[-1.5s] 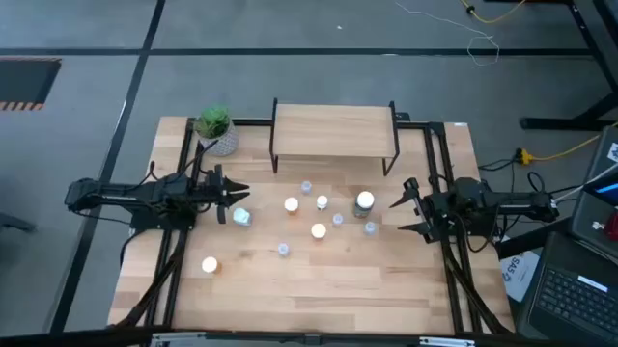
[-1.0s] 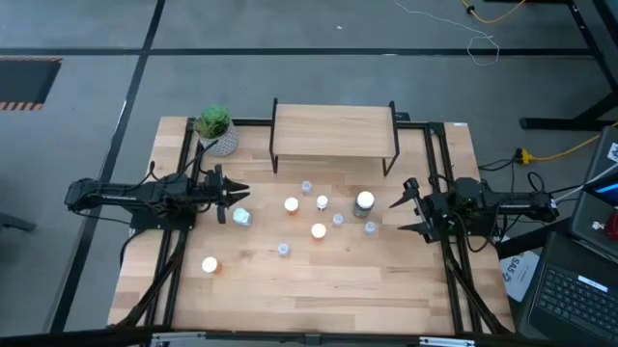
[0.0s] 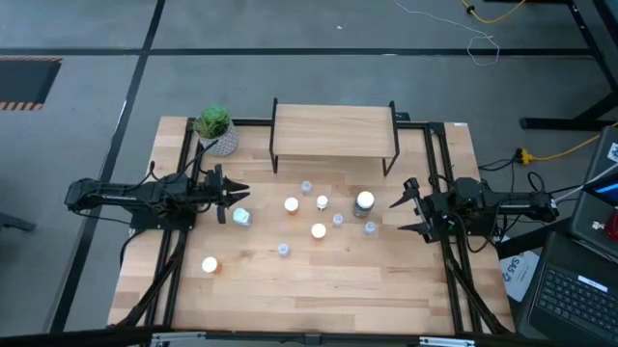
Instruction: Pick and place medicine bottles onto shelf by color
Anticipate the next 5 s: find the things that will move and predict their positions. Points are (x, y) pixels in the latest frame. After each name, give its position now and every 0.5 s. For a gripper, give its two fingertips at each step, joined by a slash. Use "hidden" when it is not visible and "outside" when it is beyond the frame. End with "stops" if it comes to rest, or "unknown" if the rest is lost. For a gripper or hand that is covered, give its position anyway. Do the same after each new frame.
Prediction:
large white-capped medicine bottle: (363, 204) (363, 204) (363, 204) (363, 204) (363, 204) (363, 204) (361, 204) (359, 202) (351, 183) (375, 121) (381, 112)
robot's right gripper: (398, 228)/(390, 207) (404, 221)/(394, 201) (407, 210)/(397, 189) (383, 198)/(385, 180) (367, 208)/(368, 189) (362, 207)/(365, 189) (363, 207)/(366, 188) (360, 206)/(362, 191) (353, 194)/(356, 179) (376, 109)/(388, 95) (378, 112)/(388, 102)

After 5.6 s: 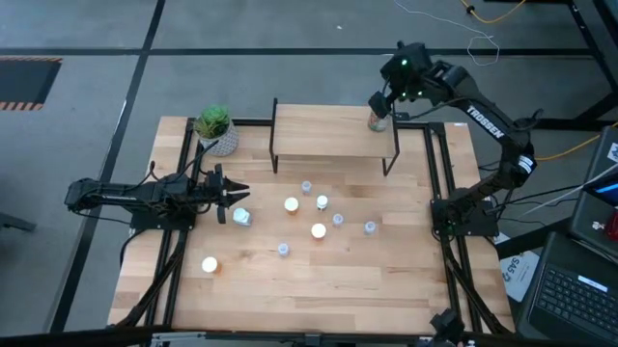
small translucent blue bottle: (370, 229) (370, 229) hidden hidden hidden hidden (349, 174) hidden hidden hidden hidden
robot's right gripper: (370, 98)/(388, 82) (365, 175)/(367, 156) (365, 222)/(378, 204) (364, 235)/(377, 220) (365, 229)/(376, 217) (368, 228)/(374, 222) (349, 194)/(353, 186) (377, 145)/(383, 138) (380, 141)/(387, 135) (375, 133)/(384, 125) (347, 184)/(346, 173)

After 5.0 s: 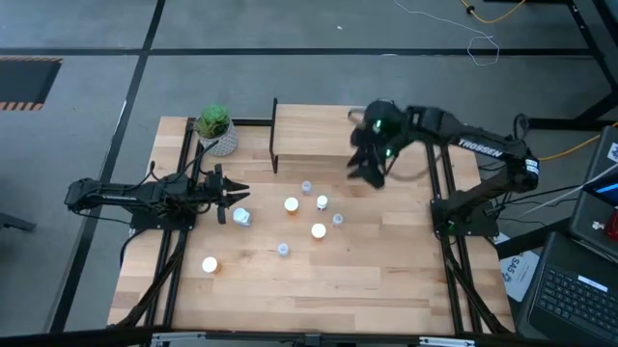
small translucent blue bottle: (337, 221) (337, 221) (337, 221) (337, 221) (337, 221) hidden hidden hidden hidden hidden (345, 117)
robot's right gripper: (347, 179)/(347, 168) (334, 219)/(332, 207) (327, 228)/(325, 214) (332, 223)/(332, 210) (338, 225)/(337, 212) (338, 227)/(338, 214) (337, 224)/(337, 215) (332, 201)/(333, 192) (337, 121)/(342, 113) (342, 118)/(347, 111) (342, 120)/(350, 107)

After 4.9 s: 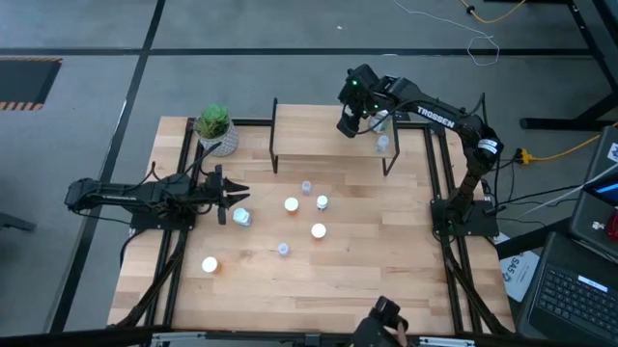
small white bottle with dark label: (322, 203) (322, 203) (322, 203) (322, 203) (322, 203) (322, 203) (316, 197) (317, 120) (322, 109) (323, 113) (323, 114)
robot's right gripper: (342, 120)/(350, 108) (321, 128)/(323, 115) (320, 202)/(317, 186) (320, 211)/(319, 196) (321, 209)/(321, 194) (321, 207)/(322, 193) (316, 197)/(317, 188) (313, 119)/(316, 109) (323, 106)/(327, 99) (322, 113)/(327, 103) (313, 103)/(319, 89)

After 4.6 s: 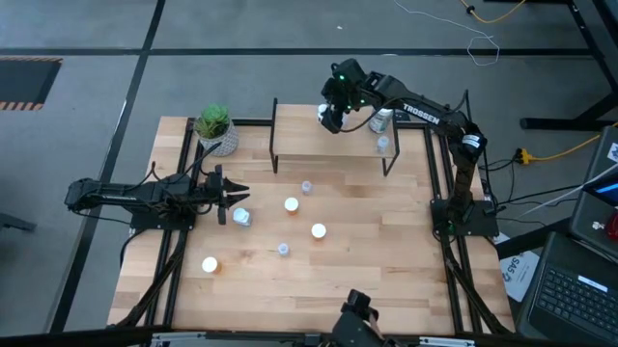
small translucent blue bottle: (306, 188) (306, 188) (306, 188) (306, 188) (306, 188) hidden hidden (306, 175) (345, 82) (352, 92) (353, 97)
robot's right gripper: (322, 114)/(328, 103) (305, 109)/(309, 95) (300, 194)/(294, 179) (302, 198)/(302, 183) (303, 192)/(304, 177) (304, 194)/(306, 179) (304, 197)/(305, 189) (304, 177)/(305, 167) (340, 86)/(346, 77) (352, 92)/(357, 86) (350, 101)/(355, 96)

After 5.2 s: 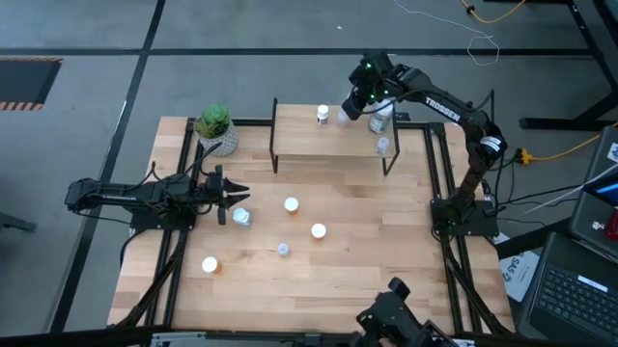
small translucent blue bottle: (351, 97) (348, 98) (348, 102) (348, 105) hidden hidden (347, 110) stops
robot's left gripper: (249, 189)/(250, 195) (249, 189)/(250, 195) (249, 189)/(250, 195) (249, 189)/(250, 195) (249, 189)/(250, 195) (249, 189)/(250, 195) (250, 189)/(250, 195) (221, 220)/(221, 223) (203, 268)/(203, 268) (191, 282)/(191, 282) (211, 272)/(211, 272)
robot's right gripper: (348, 101)/(353, 96) (344, 99)/(349, 94) (341, 108)/(345, 103) (344, 107)/(348, 101) (341, 110)/(349, 101) (331, 106)/(337, 96) (343, 210)/(337, 197) (351, 247)/(347, 232) (329, 233)/(330, 216) (321, 242)/(321, 224) (321, 241)/(321, 224)

